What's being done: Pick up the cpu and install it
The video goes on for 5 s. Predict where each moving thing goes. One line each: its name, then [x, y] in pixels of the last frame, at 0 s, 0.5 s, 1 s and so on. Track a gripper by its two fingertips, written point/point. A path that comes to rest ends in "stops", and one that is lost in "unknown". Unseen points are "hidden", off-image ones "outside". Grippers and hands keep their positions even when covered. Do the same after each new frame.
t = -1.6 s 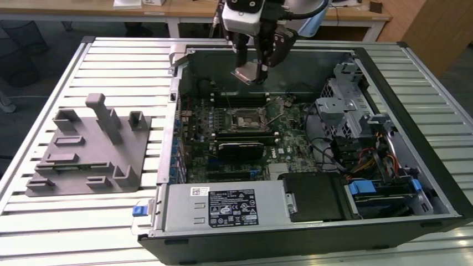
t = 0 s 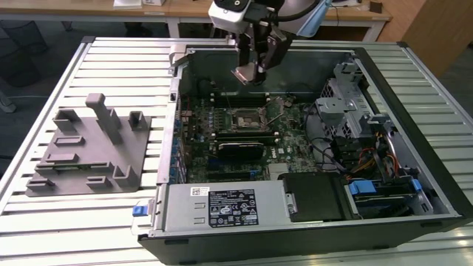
square silver CPU: [248, 74] [248, 74] [248, 75] [248, 75] [248, 76] [249, 78] [249, 79] [249, 81] [249, 82] stops
gripper: [257, 86]/[244, 72] [256, 86]/[244, 73] [255, 87]/[245, 73] [255, 88]/[246, 73] [253, 89]/[246, 74] [252, 89]/[246, 74] [251, 91]/[246, 76] [251, 93]/[247, 79] [253, 96]/[249, 81] stops

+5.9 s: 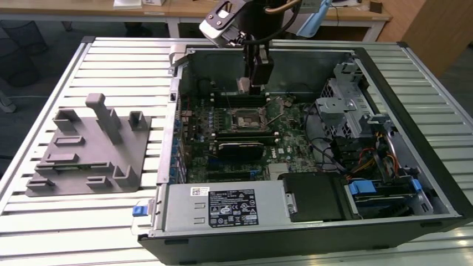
square silver CPU: [250, 85] [250, 86] [250, 87] [250, 88] [250, 89] [250, 90] [250, 91] [250, 93] [250, 95] stops
gripper: [253, 98]/[249, 84] [253, 98]/[249, 84] [253, 98]/[249, 84] [252, 99]/[249, 85] [252, 102]/[249, 88] [252, 102]/[249, 88] [252, 104]/[249, 90] [252, 105]/[249, 91] [252, 107]/[249, 93] stops

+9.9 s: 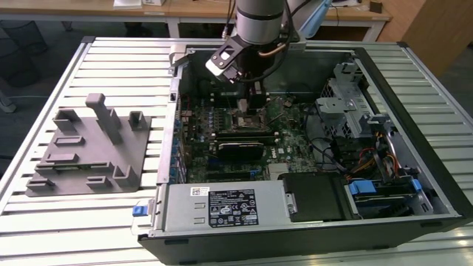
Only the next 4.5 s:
square silver CPU: [249, 105] [249, 106] [249, 107] [249, 109] [249, 110] [248, 112] [248, 113] stops
gripper: [250, 117]/[248, 104] [250, 118]/[248, 105] [250, 119]/[248, 106] [250, 121]/[247, 108] [250, 122]/[247, 110] [249, 124]/[247, 111] stops

